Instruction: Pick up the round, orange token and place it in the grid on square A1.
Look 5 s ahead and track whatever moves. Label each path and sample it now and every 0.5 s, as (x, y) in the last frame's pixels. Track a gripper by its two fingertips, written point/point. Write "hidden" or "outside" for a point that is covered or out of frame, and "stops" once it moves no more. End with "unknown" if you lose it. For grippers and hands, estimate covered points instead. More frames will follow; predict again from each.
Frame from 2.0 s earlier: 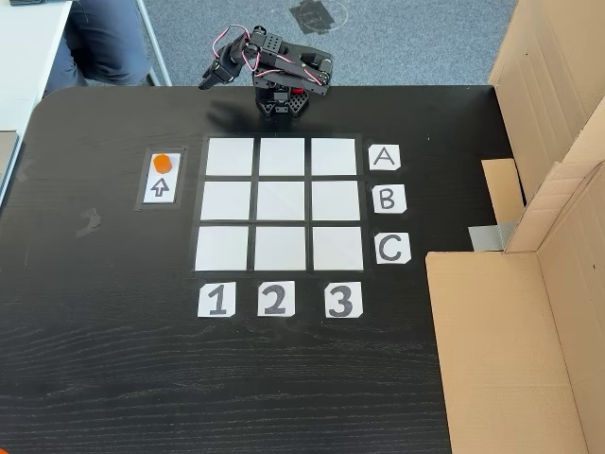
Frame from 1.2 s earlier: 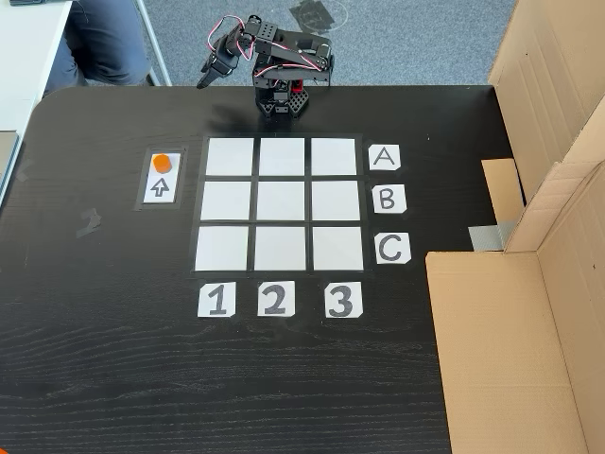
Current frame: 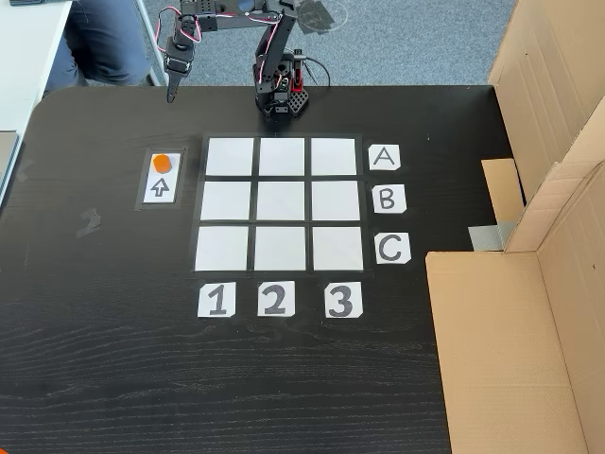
gripper: (172, 86)/(170, 101) (159, 101)/(152, 122) (149, 121)/(144, 143) (144, 135)/(146, 158) (149, 147)/(156, 170) (155, 155)/(164, 177) (159, 156)/(168, 178) (159, 158)/(167, 180) (159, 159)/(165, 177) (160, 160)/(163, 170) (160, 160)/(163, 168)

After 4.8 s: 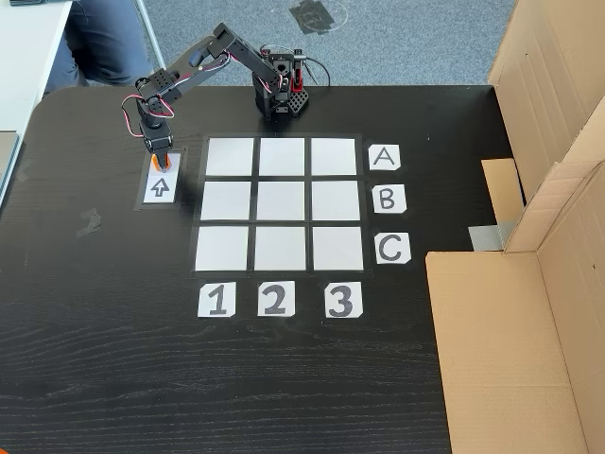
round orange token: (161, 162) (152, 149) (155, 122) (183, 110) (217, 120) (230, 134) (229, 149) stops
gripper: (160, 160)/(163, 169) (151, 149)/(154, 158) (153, 120)/(155, 129) (181, 108)/(184, 116) (214, 119)/(219, 127) (226, 133)/(232, 140) (224, 147)/(231, 154) (224, 149)/(231, 156) (224, 149)/(236, 162) (211, 147)/(226, 164) (174, 113)/(183, 132)

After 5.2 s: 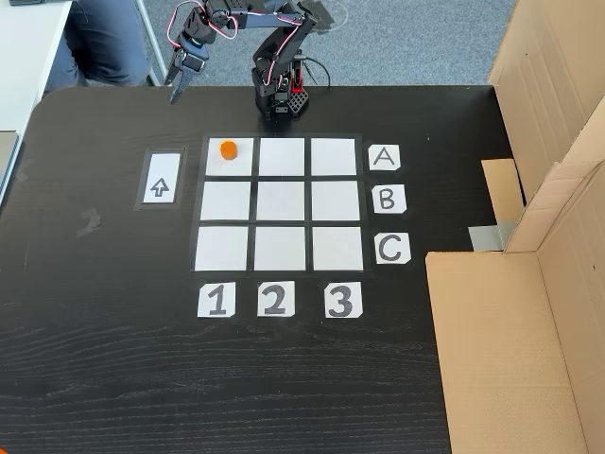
gripper: (167, 89)/(172, 107) (185, 52)/(183, 65) (204, 70)/(202, 79) (210, 82)/(206, 91) (207, 89)/(202, 98) (204, 86)/(201, 92) (203, 83)/(201, 87) stops

